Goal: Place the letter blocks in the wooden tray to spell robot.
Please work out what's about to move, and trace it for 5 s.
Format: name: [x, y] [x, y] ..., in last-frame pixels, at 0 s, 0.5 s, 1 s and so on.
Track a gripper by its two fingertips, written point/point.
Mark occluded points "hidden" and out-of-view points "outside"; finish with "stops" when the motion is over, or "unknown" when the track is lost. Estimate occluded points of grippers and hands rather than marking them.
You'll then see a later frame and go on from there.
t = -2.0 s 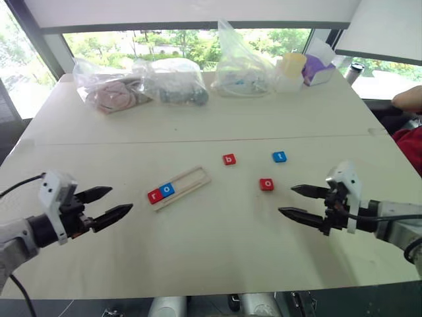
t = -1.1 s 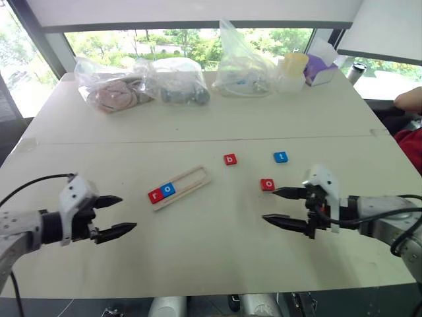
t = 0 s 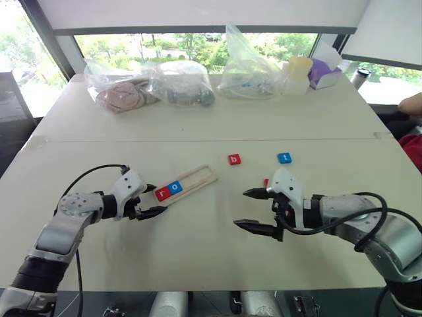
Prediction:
wooden tray: [185, 186] [191, 190] [199, 192] [196, 193] [194, 193] [192, 193] stops
red letter r block: [163, 193] [166, 192] [175, 190] [171, 191] [170, 191] [167, 191] [166, 192] stops
blue letter o block: [175, 188] [179, 189] [188, 190] [185, 191] [183, 191] [181, 190] [179, 191] stops
red letter b block: [234, 159] [235, 159] [232, 159] [228, 158] [227, 158] [226, 155] [250, 167] [270, 193] [273, 198] stops
red letter o block: [271, 185] [272, 186] [269, 184] [264, 184] hidden hidden [260, 182] stops
blue letter t block: [284, 158] [286, 158] [284, 157] hidden [277, 156] [273, 155] stops
left gripper: [157, 187]/[168, 207] [162, 182]/[166, 207] [173, 180]/[172, 205] [167, 181]/[166, 209] [146, 162]/[158, 183] [148, 158]/[164, 178] [163, 159]/[175, 180] [172, 160]/[184, 182] [168, 164]/[177, 188] [160, 180]/[168, 206] [154, 186]/[163, 211]
right gripper: [242, 193]/[233, 222] [252, 190]/[241, 215] [254, 182]/[239, 203] [254, 157]/[232, 170] [233, 151]/[214, 162] [231, 152]/[221, 158] [257, 163]/[242, 169] [277, 187]/[257, 192] [306, 163]/[274, 170] [283, 176]/[275, 201] [270, 185]/[269, 208]

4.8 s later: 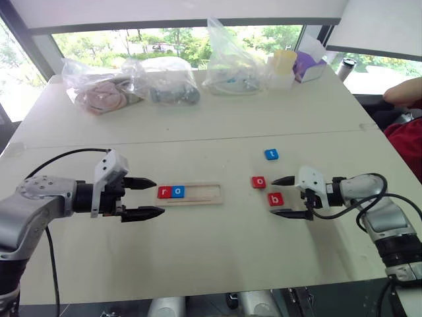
red letter b block: [276, 199] [272, 195] [228, 191] [189, 188] [188, 189] stops
red letter o block: [258, 182] [256, 181] [255, 181] hidden hidden [255, 181] [256, 180] [257, 179] [262, 182] [275, 190] [275, 190]
left gripper: [157, 185]/[166, 211] [150, 187]/[159, 213] [142, 188]/[153, 214] [136, 189]/[148, 214] [138, 186]/[151, 211] [140, 183]/[153, 209] [151, 174]/[165, 199] [163, 167]/[177, 192] [173, 162]/[187, 187] [179, 162]/[189, 188] [178, 184]/[181, 215]
right gripper: [270, 184]/[269, 211] [270, 188]/[268, 203] [226, 183]/[224, 198] [187, 180]/[185, 194] [187, 164]/[181, 184] [186, 149]/[177, 174] [219, 150]/[206, 167] [244, 164]/[232, 175] [267, 179]/[256, 184] [284, 182]/[258, 185] [283, 176]/[274, 201]

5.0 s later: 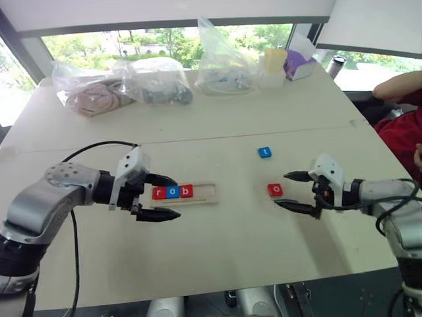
red letter o block: [275, 190] [274, 187] [248, 183] [208, 182] [203, 185] [203, 186] [202, 186] [199, 189] stops
left gripper: [178, 184]/[181, 215] [163, 189]/[169, 219] [153, 189]/[160, 219] [152, 187]/[160, 216] [153, 189]/[162, 217] [152, 187]/[161, 215] [153, 185]/[162, 213] [154, 185]/[163, 213] [156, 182]/[166, 209] [160, 161]/[172, 187] [166, 146]/[180, 170]
right gripper: [283, 176]/[274, 201] [274, 177]/[270, 196] [244, 176]/[243, 191] [204, 176]/[202, 190] [199, 176]/[196, 191] [199, 161]/[194, 185] [209, 153]/[201, 178] [210, 155]/[201, 180] [232, 146]/[218, 164] [268, 143]/[248, 152] [273, 150]/[257, 155]

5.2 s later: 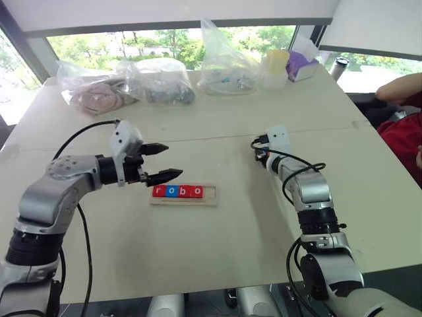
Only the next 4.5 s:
blue letter t block: [265, 151] [266, 179] [272, 186] [272, 187] [253, 184] [233, 182] [217, 182] [211, 188] [210, 190] [206, 192]
left gripper: [169, 147]/[183, 171] [170, 149]/[183, 173] [173, 153]/[185, 178] [174, 174]/[179, 204] [167, 178]/[173, 208] [160, 182]/[168, 212] [157, 184]/[165, 213] [160, 184]/[169, 213] [162, 185]/[171, 213] [164, 182]/[173, 210]
right gripper: [270, 148]/[257, 153] [270, 175]/[255, 178] [279, 176]/[253, 180] [281, 161]/[271, 186] [257, 166]/[250, 187] [232, 171]/[228, 188] [213, 176]/[211, 189] [208, 182]/[206, 195] [206, 184]/[205, 197] [202, 177]/[198, 207]

